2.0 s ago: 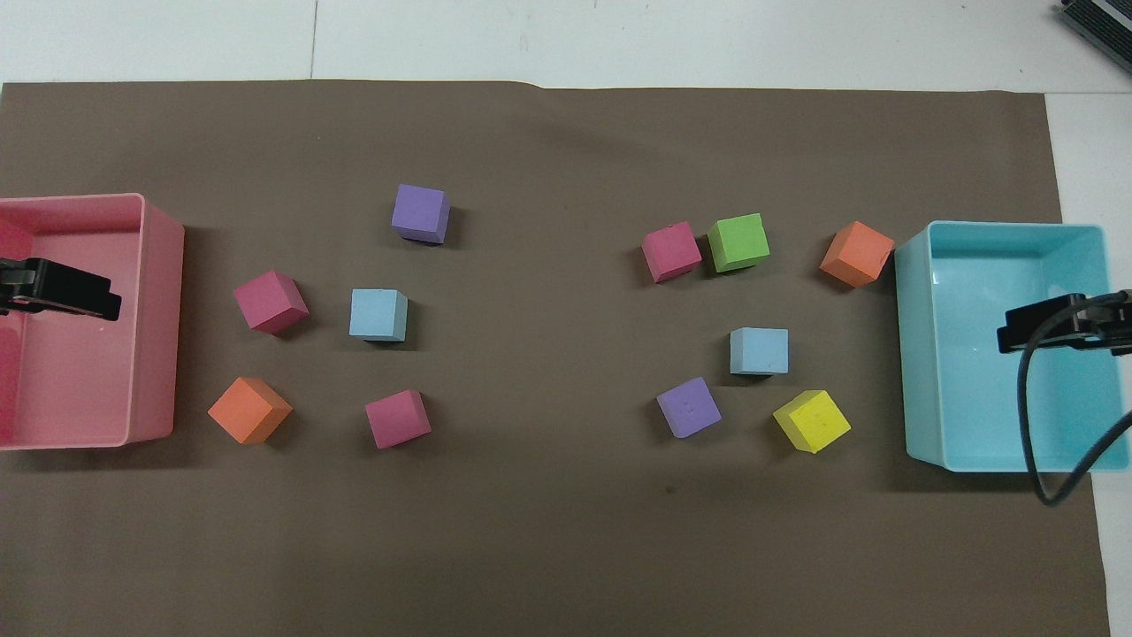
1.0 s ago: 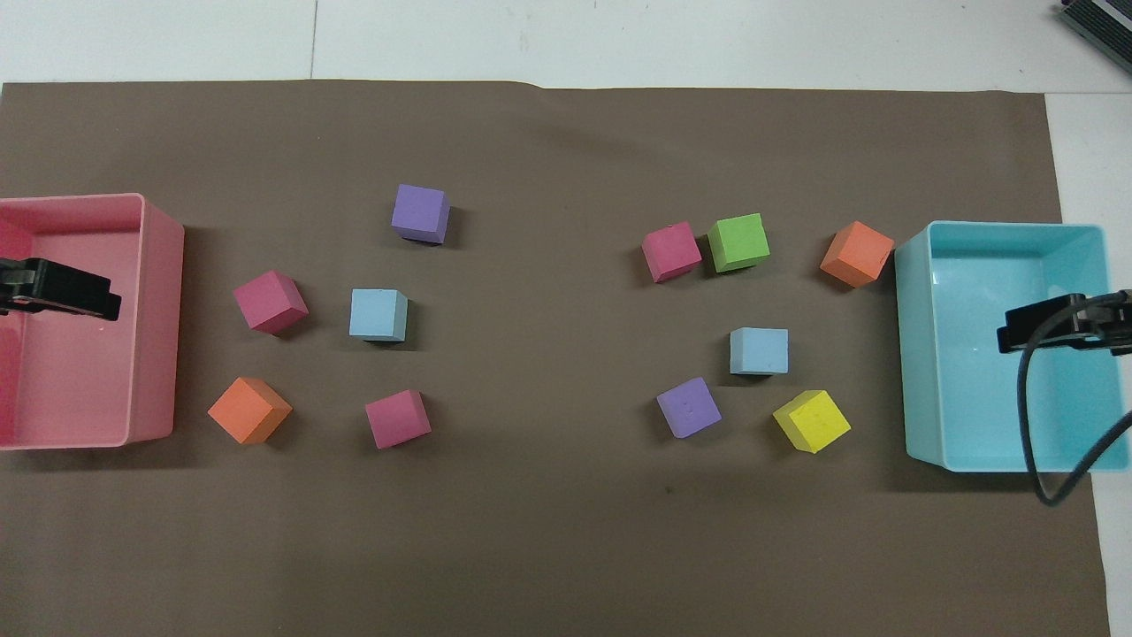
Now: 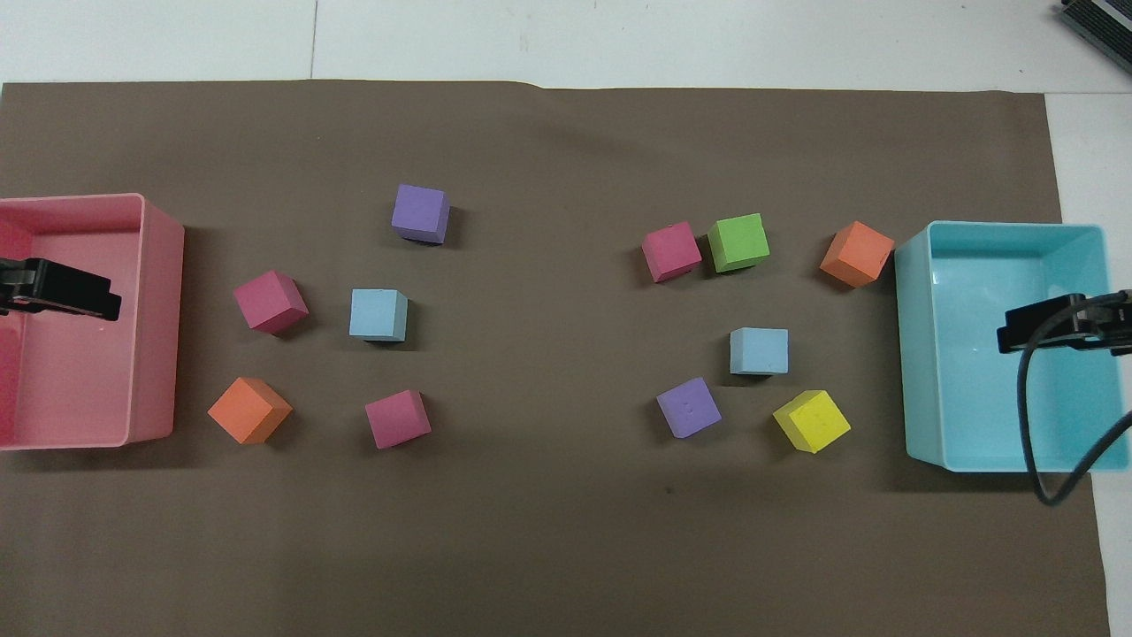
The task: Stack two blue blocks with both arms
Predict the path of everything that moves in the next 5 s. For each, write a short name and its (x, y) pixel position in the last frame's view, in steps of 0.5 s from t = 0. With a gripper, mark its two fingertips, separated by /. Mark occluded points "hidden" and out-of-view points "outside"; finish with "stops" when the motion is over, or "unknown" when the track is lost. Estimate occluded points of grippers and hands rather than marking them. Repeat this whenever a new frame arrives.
robot's right gripper: (1112, 342)/(1007, 340) (1112, 342)/(1007, 340) (1112, 342)/(1007, 340) (1112, 326)/(1007, 324) (1050, 310)/(953, 310) (890, 298)/(811, 301) (848, 313)/(779, 318) (814, 330)/(750, 335) (795, 338)/(734, 343) (791, 350)/(732, 356) (785, 355)/(736, 361)

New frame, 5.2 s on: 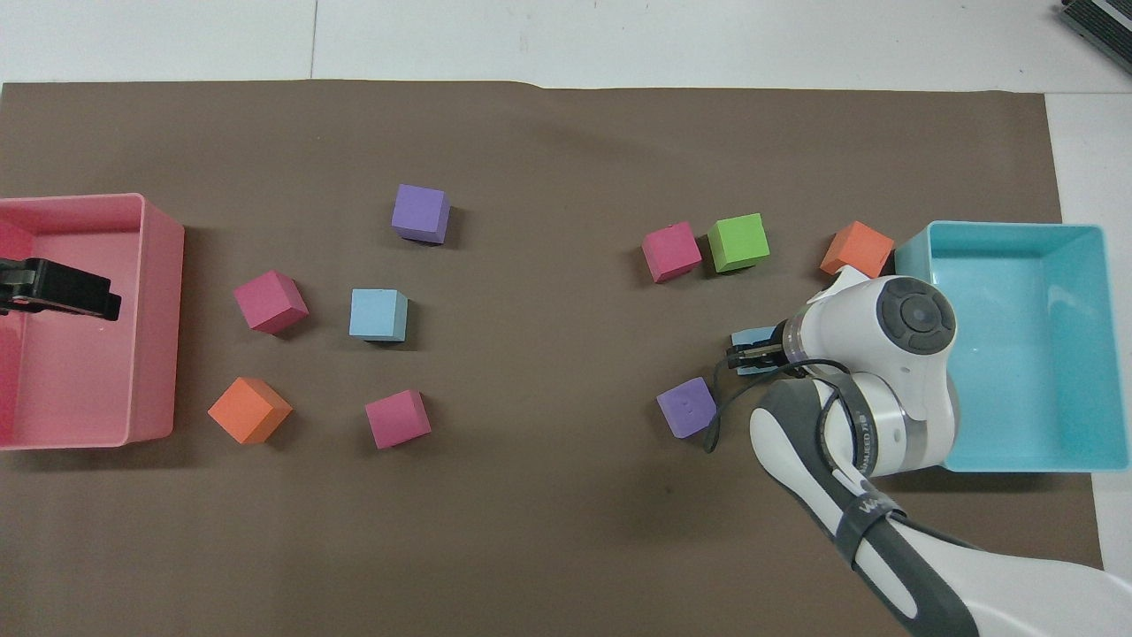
light blue block: (759, 350) (762, 327) (776, 319) (695, 316) (605, 315) (566, 317) hidden hidden hidden hidden (541, 334)
robot's left gripper: (108, 304)/(5, 300) (108, 304)/(5, 300) (108, 304)/(5, 300) (108, 304)/(5, 300) (108, 304)/(5, 300) (108, 304)/(5, 300) (108, 304)/(5, 300) (108, 304)/(5, 300) (108, 304)/(5, 300) (106, 292)/(2, 289) (116, 269)/(13, 264)
robot's right gripper: (778, 353)/(741, 357) (782, 329)/(743, 334) (797, 324)/(754, 330) (715, 315)/(670, 318) (619, 319)/(576, 319) (579, 325)/(538, 327) (563, 327)/(522, 328) (564, 335)/(525, 337) (564, 338)/(525, 341) (573, 332)/(510, 337) (585, 320)/(516, 323)

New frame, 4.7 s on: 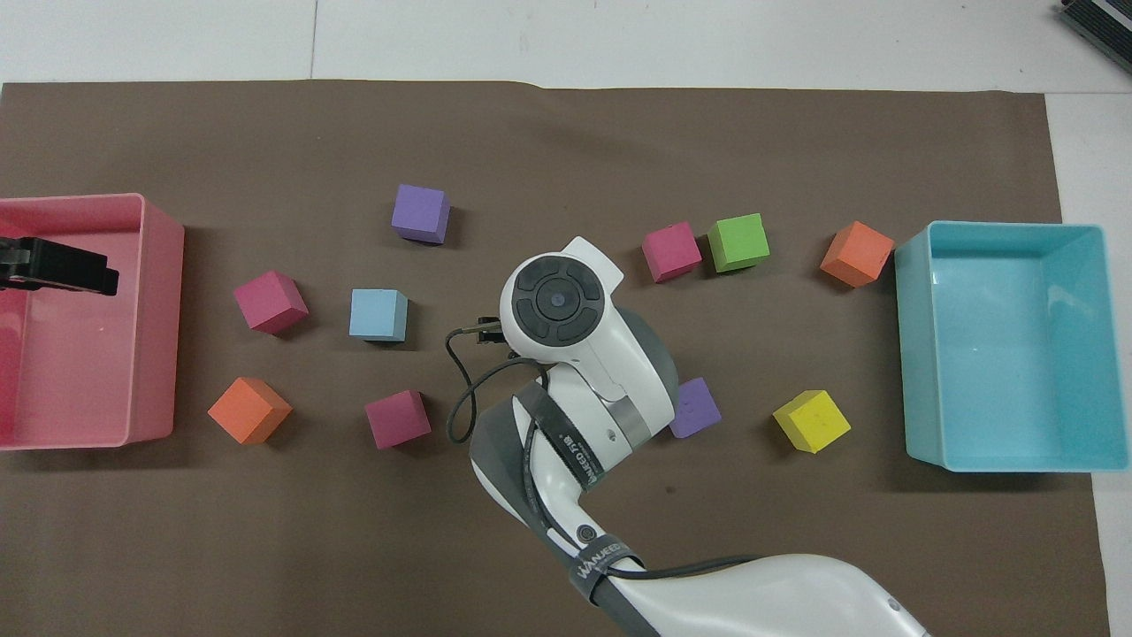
robot's left gripper: (105, 280)/(1, 276) (143, 254)/(44, 247) (248, 245)/(162, 236) (352, 257)/(281, 250) (382, 293)/(318, 287) (398, 297)/(334, 292) (395, 300)/(333, 296) (409, 303)/(348, 299) (408, 306)/(348, 304) (408, 313)/(352, 313) (400, 320)/(362, 321)
robot's right gripper: (572, 327)/(507, 331) (595, 316)/(525, 315) (584, 302)/(552, 300) (578, 302)/(577, 302) (586, 323)/(585, 323) (594, 330)/(593, 331) stops

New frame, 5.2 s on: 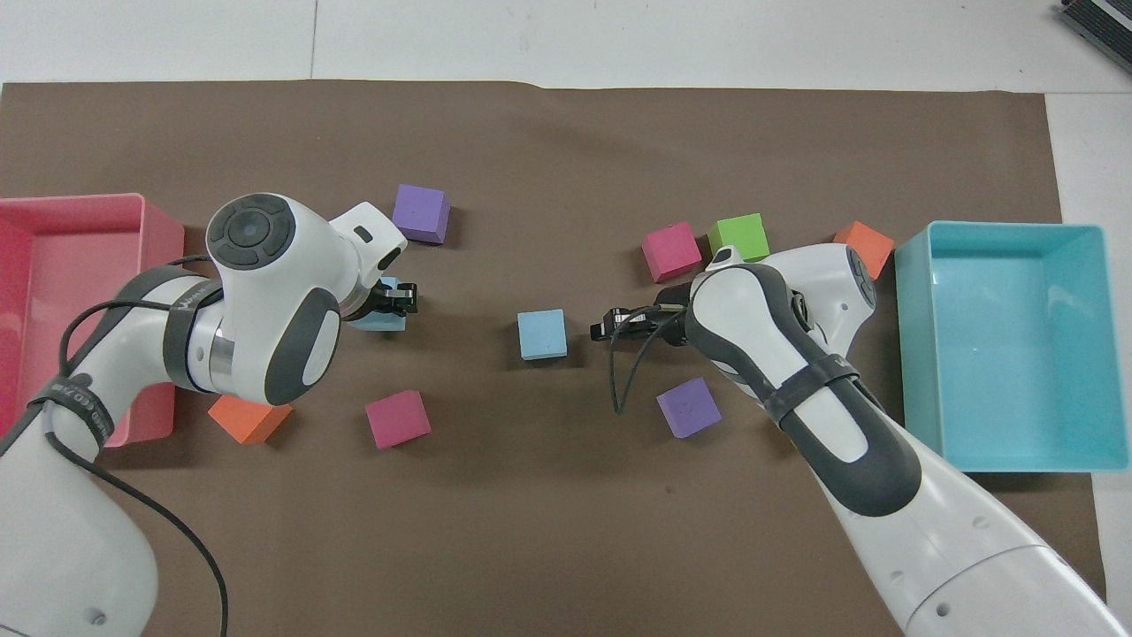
light blue block: (377, 304) (417, 278) (491, 294) (520, 311) (533, 322) (538, 328) (541, 330) (548, 336) stops
robot's left gripper: (399, 307)/(361, 307) (438, 275)/(395, 279) (513, 288)/(471, 297) (548, 307)/(506, 314) (553, 325)/(513, 331) (559, 325)/(519, 330) (559, 329)/(519, 335) (566, 334)/(526, 339) stops

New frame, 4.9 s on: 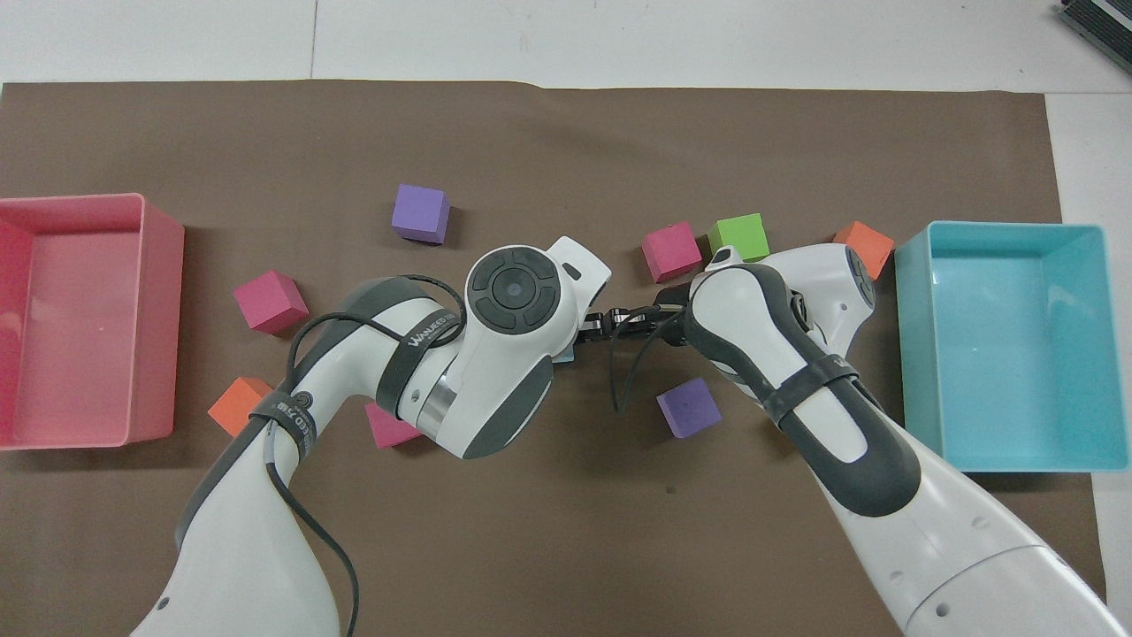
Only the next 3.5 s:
robot's left gripper: (573, 333)/(520, 339) (559, 313)/(490, 324) (536, 309)/(465, 320) (431, 313)/(353, 310) (293, 287)/(205, 279) (191, 269)/(96, 261) (171, 274)/(74, 266) (159, 285)/(60, 278)
robot's right gripper: (595, 333)/(594, 333) (594, 330)/(594, 330) (624, 318)/(623, 318) (726, 291)/(682, 298) (844, 275)/(775, 289) (963, 284)/(884, 291) (1043, 309)/(957, 306) (1116, 326)/(1017, 322)

